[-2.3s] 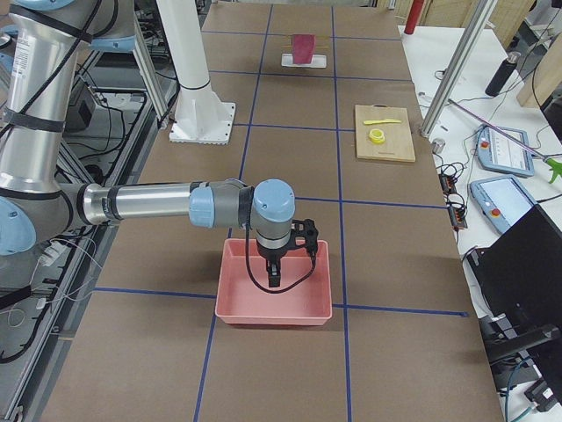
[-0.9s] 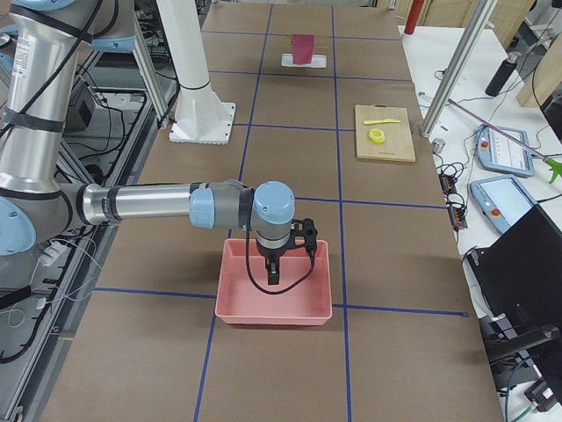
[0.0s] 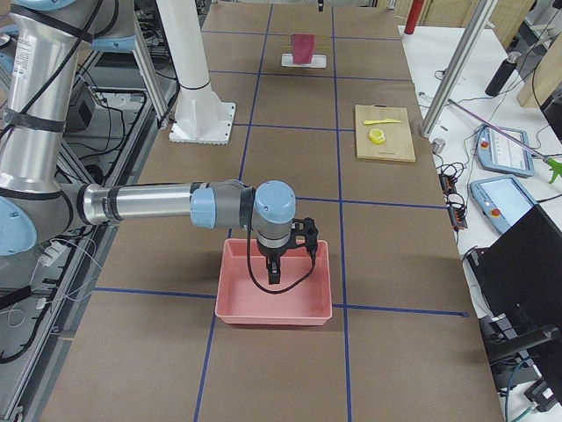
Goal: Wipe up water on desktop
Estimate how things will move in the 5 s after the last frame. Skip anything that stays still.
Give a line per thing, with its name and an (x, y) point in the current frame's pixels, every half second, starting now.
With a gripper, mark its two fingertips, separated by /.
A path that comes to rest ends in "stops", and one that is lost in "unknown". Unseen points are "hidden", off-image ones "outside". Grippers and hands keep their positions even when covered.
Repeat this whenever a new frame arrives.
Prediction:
pink cloth: (303, 49) (303, 49) (303, 49) (303, 49) (303, 49) (303, 49) (306, 49) (310, 49) (314, 48) (310, 56) (307, 66)
robot's left gripper: (308, 19)/(308, 24) (302, 35)/(302, 41) (299, 41)/(298, 45) (297, 43)/(297, 48) (297, 44)/(296, 48) (297, 45)/(296, 48) (296, 46)/(296, 46) (294, 43)/(294, 43) (303, 41)/(303, 41) (309, 43)/(309, 43) (300, 61)/(300, 61)
robot's right gripper: (271, 247)/(273, 277) (271, 247)/(273, 277) (271, 247)/(273, 277) (270, 247)/(273, 277) (271, 247)/(273, 276) (272, 243)/(275, 273) (272, 243)/(276, 272) (274, 242)/(277, 271) (280, 223)/(286, 252) (283, 191)/(296, 217) (294, 149)/(307, 172)

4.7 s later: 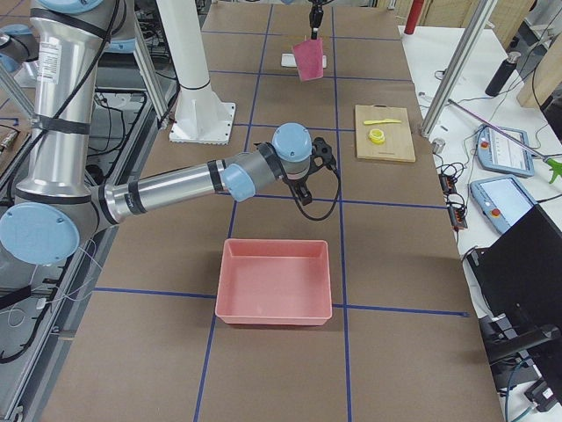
pink cloth: (308, 59) (307, 71) (305, 82) (304, 93) (307, 94) (310, 95) (309, 96) (305, 98) (302, 100) (300, 103) (288, 117)
robot's left gripper: (306, 48)/(306, 48) (298, 67)/(298, 67) (296, 79)/(296, 79) (299, 83)/(299, 83) (306, 85)/(306, 85) (307, 86)/(307, 86) (302, 87)/(302, 87) (298, 87)/(299, 87) (299, 86)/(299, 86) (308, 72)/(315, 69) (317, 54)/(326, 49)
robot's right gripper: (288, 177)/(301, 202) (294, 137)/(308, 159) (296, 106)/(311, 124) (286, 92)/(301, 108) (283, 89)/(298, 104) (287, 87)/(301, 103) (292, 88)/(305, 103) (296, 90)/(307, 102) (300, 95)/(300, 96) (297, 100)/(297, 101) (284, 119)/(284, 120)

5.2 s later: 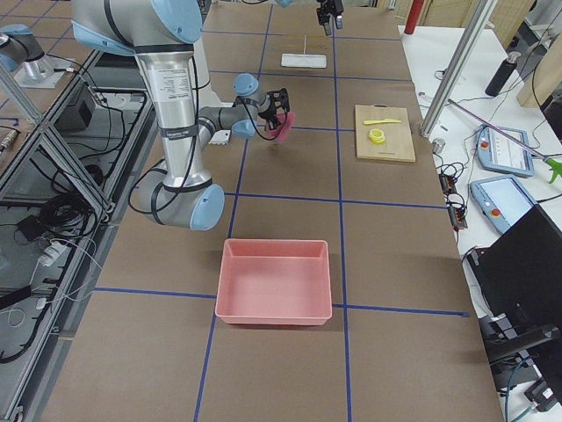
pink cloth: (280, 127) (278, 147) (277, 168) (275, 189) (275, 175) (270, 141) (270, 149) (272, 168) (273, 187) (270, 224) (266, 266)
robot's left gripper: (322, 44)/(332, 39) (330, 29)/(336, 27) (332, 18)/(336, 19) (332, 14)/(335, 17) (331, 12)/(333, 15) (328, 8)/(328, 13) (329, 6)/(327, 12) stops
robot's right gripper: (278, 124)/(278, 125) (271, 131)/(271, 132) (269, 156)/(269, 157) (274, 193)/(274, 194) (279, 179)/(279, 180) (271, 140)/(271, 141) (273, 134)/(273, 135) (270, 171)/(270, 172) (272, 188)/(272, 189) (270, 224)/(270, 226) (260, 267)/(261, 274)

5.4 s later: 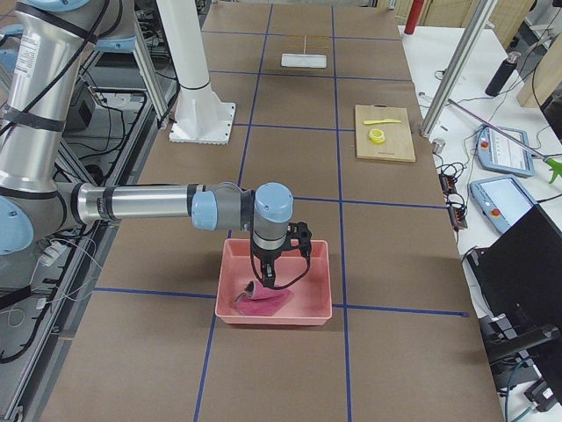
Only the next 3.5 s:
robot's left gripper: (324, 5)/(323, 10) (318, 4)/(314, 10) (306, 3)/(303, 10) (292, 3)/(289, 10) (296, 4)/(293, 11) (298, 4)/(294, 11) stops
robot's right gripper: (263, 259)/(266, 280) (268, 251)/(272, 280) (269, 252)/(273, 280) (270, 252)/(274, 281) (272, 250)/(277, 279) (274, 255)/(279, 284) (288, 256)/(294, 285) (298, 255)/(305, 283)

